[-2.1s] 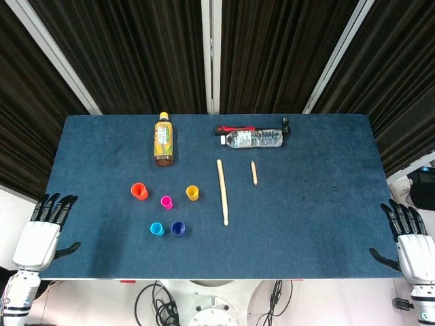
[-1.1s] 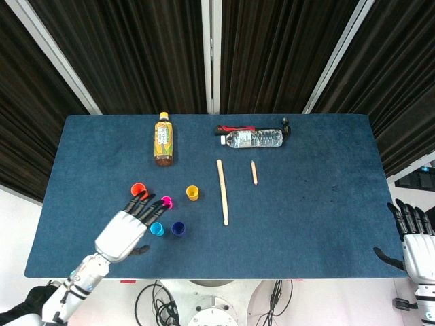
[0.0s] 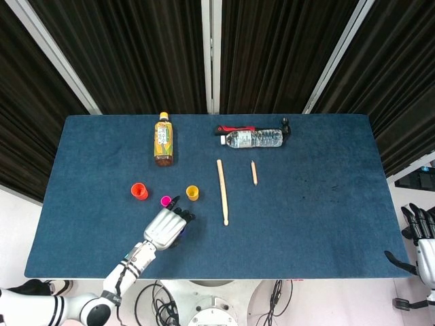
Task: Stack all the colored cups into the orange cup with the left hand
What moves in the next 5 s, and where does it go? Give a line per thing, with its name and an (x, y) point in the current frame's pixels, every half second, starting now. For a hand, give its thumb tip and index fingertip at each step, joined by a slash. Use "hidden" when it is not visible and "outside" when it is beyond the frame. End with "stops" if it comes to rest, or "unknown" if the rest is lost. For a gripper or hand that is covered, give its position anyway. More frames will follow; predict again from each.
dark blue cup: (179, 229) (179, 229) (180, 228) (165, 210) (148, 194) (137, 188) (138, 188) (139, 190) hidden (139, 190) (139, 190)
left robot hand: (179, 240)/(194, 217) (177, 239)/(191, 220) (177, 239)/(191, 221) (165, 220)/(176, 202) (150, 204)/(157, 186) (138, 198)/(143, 180) (138, 198)/(143, 179) (137, 197)/(144, 172) (158, 194)/(169, 164) (189, 205)/(205, 178) (184, 203)/(198, 179)
right robot hand: (385, 252)/(402, 207) (384, 252)/(400, 208) (385, 252)/(400, 207) (384, 250)/(399, 207) (381, 249)/(395, 206) (377, 249)/(389, 205) (376, 250)/(387, 206) (375, 250)/(387, 206) (374, 249)/(385, 205) (380, 249)/(393, 205) (380, 249)/(393, 205)

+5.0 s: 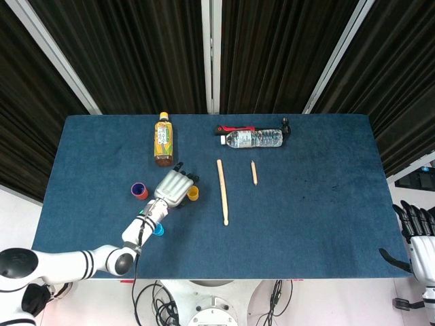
yellow cup: (192, 193) (192, 193) (192, 192) (177, 188) (138, 185) (135, 187) (138, 189) stops
left robot hand: (184, 203)/(198, 179) (187, 203)/(200, 183) (189, 200)/(198, 182) (175, 197)/(180, 178) (137, 194)/(140, 175) (134, 195)/(137, 176) (136, 195)/(142, 170) (131, 216)/(139, 190) (141, 239)/(152, 214) (149, 241)/(161, 218) (155, 239)/(165, 221)
right robot hand: (380, 249)/(393, 205) (379, 249)/(392, 204) (380, 248)/(393, 204) (378, 248)/(391, 204) (374, 248)/(385, 203) (373, 248)/(383, 204) (374, 248)/(385, 203) stops

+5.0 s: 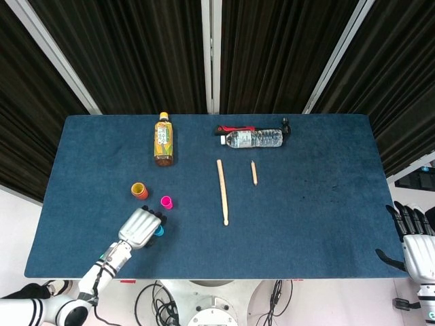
light blue cup: (157, 229) (157, 228) (148, 214) (134, 191) (133, 184) (135, 188) (139, 190) stops
left robot hand: (155, 239)/(165, 221) (156, 237)/(166, 220) (149, 223)/(156, 206) (137, 199)/(140, 182) (136, 193)/(138, 175) (138, 195)/(142, 174) (148, 201)/(157, 175) (162, 214)/(174, 189) (161, 212)/(171, 189) (164, 213)/(174, 193) (166, 212)/(174, 194)

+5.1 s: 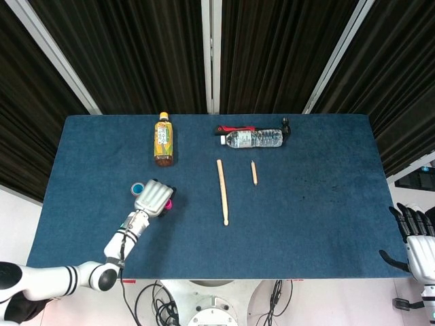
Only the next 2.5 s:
pink cup: (167, 204) (169, 204) (150, 190) (136, 188) stops
left robot hand: (166, 211)/(174, 194) (169, 211)/(177, 194) (152, 197)/(155, 181) (138, 196)/(140, 178) stops

